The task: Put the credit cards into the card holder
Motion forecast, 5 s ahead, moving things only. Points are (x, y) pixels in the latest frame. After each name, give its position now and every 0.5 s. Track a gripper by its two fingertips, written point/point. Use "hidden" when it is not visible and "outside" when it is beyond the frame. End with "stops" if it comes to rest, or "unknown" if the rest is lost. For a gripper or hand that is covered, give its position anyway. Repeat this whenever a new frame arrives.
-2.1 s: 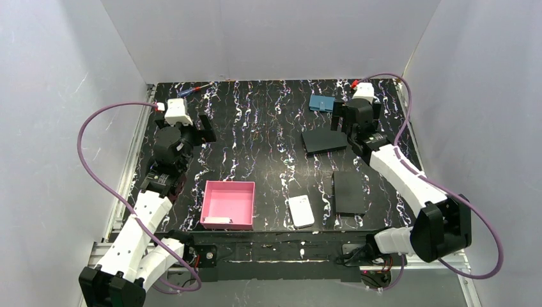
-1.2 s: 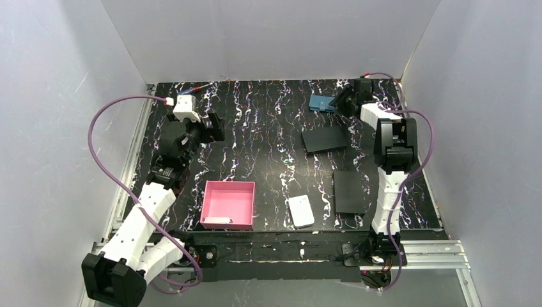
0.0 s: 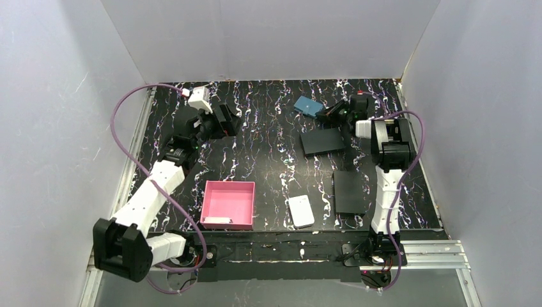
blue card holder: (308, 107) (276, 126) (262, 132) (261, 131) (261, 130) (258, 128) (256, 127) (271, 140) (279, 155) (282, 154) (286, 145)
robot's left gripper: (220, 119)/(242, 120) (232, 136)/(245, 125) (243, 140)/(249, 121) (249, 139)/(250, 117) (248, 141)/(250, 120) (249, 137)/(250, 122) (248, 129)/(249, 126) (253, 121)/(253, 120) (272, 139)/(273, 139) (276, 145)/(276, 145) (267, 135)/(269, 134)
robot's right gripper: (317, 113)/(317, 113) (280, 128)/(280, 128) (268, 129)/(268, 129) (264, 124)/(264, 124) (264, 121)/(264, 121) (257, 121)/(257, 121) (267, 136)/(271, 140) (280, 147)/(293, 148) (284, 157)/(291, 152) (284, 157)/(285, 152) (283, 147)/(284, 146)

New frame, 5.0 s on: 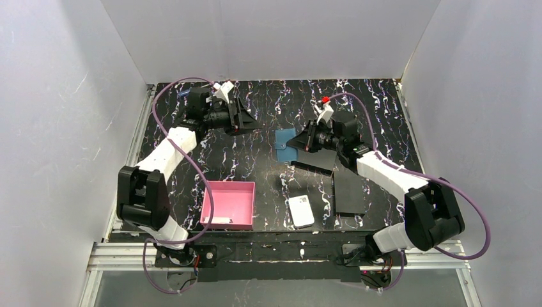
blue card holder: (286, 145) (281, 145) (276, 147) (274, 148) (270, 150) (268, 151) (268, 154) (268, 157) (269, 159) (269, 161) (267, 164)
robot's left gripper: (254, 129)/(261, 127) (262, 140)/(273, 144) (264, 148)/(272, 152) (261, 147)/(268, 150) (258, 146)/(266, 150) (255, 145)/(255, 145) (255, 140)/(255, 140) (261, 145)/(261, 145) (260, 153)/(260, 153) (258, 147)/(258, 147) (256, 147)/(256, 147)
robot's right gripper: (288, 142)/(289, 142) (282, 143)/(283, 144) (275, 144)/(277, 145) (273, 146)/(274, 146) (271, 149)/(272, 149) (266, 150)/(267, 151) (280, 142)/(281, 143) (274, 146)/(275, 147) (262, 146)/(273, 150) (272, 149)/(288, 150) (269, 154)/(282, 154)

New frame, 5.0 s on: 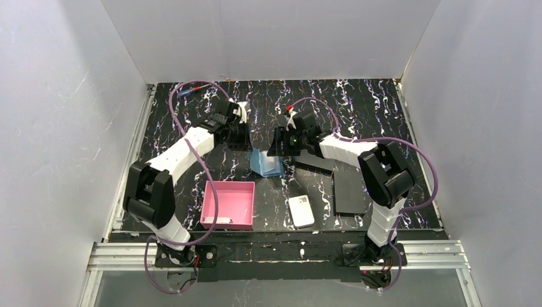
robot's left gripper: (252, 148)/(252, 148) (236, 160)/(236, 160) (237, 160)/(237, 160) (242, 160)/(242, 160) (249, 159)/(249, 159) (227, 151)/(239, 150) (245, 143)/(253, 142) (258, 164)/(260, 164) stops
robot's right gripper: (268, 153)/(280, 154) (270, 154)/(279, 155) (268, 158)/(275, 161) (265, 158)/(272, 161) (253, 157)/(260, 160) (245, 151)/(253, 154) (252, 149)/(258, 150) (272, 159)/(279, 162) (270, 161)/(274, 163) (269, 162)/(275, 165) (267, 164)/(273, 167)

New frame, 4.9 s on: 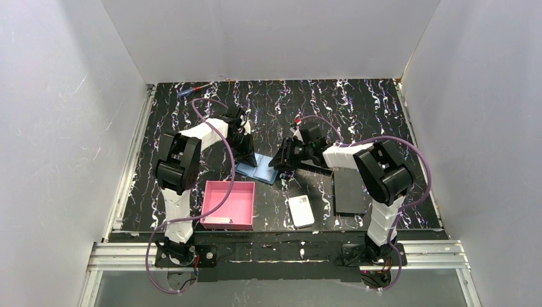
robot's left gripper: (256, 165)/(256, 165) (256, 165)/(256, 165) (256, 165)/(257, 165) (244, 159)/(249, 158) (251, 157)/(254, 156) (254, 158)/(257, 157) (255, 160)/(258, 159) (255, 161)/(257, 160) (255, 161)/(257, 160) (250, 163)/(257, 160) (240, 159)/(251, 159)
robot's right gripper: (269, 164)/(275, 167) (266, 163)/(271, 166) (257, 159)/(262, 164) (251, 154)/(257, 158) (255, 159)/(263, 163) (255, 160)/(265, 163) (254, 158)/(264, 161) (256, 159)/(261, 161) stops

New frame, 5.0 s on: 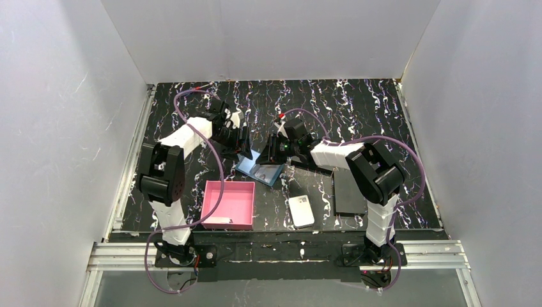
robot's left gripper: (240, 159)/(252, 159) (242, 163)/(253, 165) (243, 166)/(255, 168) (243, 165)/(255, 166) (242, 162)/(256, 164) (244, 158)/(259, 160) (244, 158)/(258, 160) (244, 161)/(255, 163) (230, 154)/(249, 155) (229, 147)/(247, 148) (231, 148)/(249, 149)

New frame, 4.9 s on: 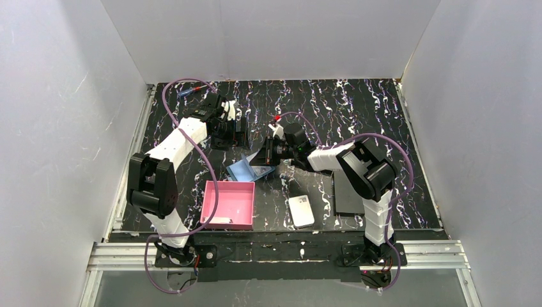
blue card holder: (252, 169) (252, 169) (252, 169) (251, 168) (250, 168) (249, 168) (248, 167) (252, 163) (255, 160) stops
robot's left gripper: (230, 148)/(248, 148) (232, 149)/(249, 149) (241, 150)/(254, 149) (243, 153)/(257, 152) (242, 156)/(257, 154) (237, 158)/(254, 157) (227, 145)/(246, 146) (222, 138)/(243, 140) (222, 139)/(243, 140) (222, 139)/(243, 141) (225, 146)/(246, 146)
robot's right gripper: (250, 162)/(251, 163) (250, 162)/(252, 163) (250, 162)/(252, 163) (250, 162)/(252, 162) (251, 161)/(253, 162) (256, 163)/(261, 163) (259, 161)/(268, 157) (243, 172)/(244, 172) (252, 161)/(252, 161) (256, 153)/(258, 153) (257, 141)/(270, 138)

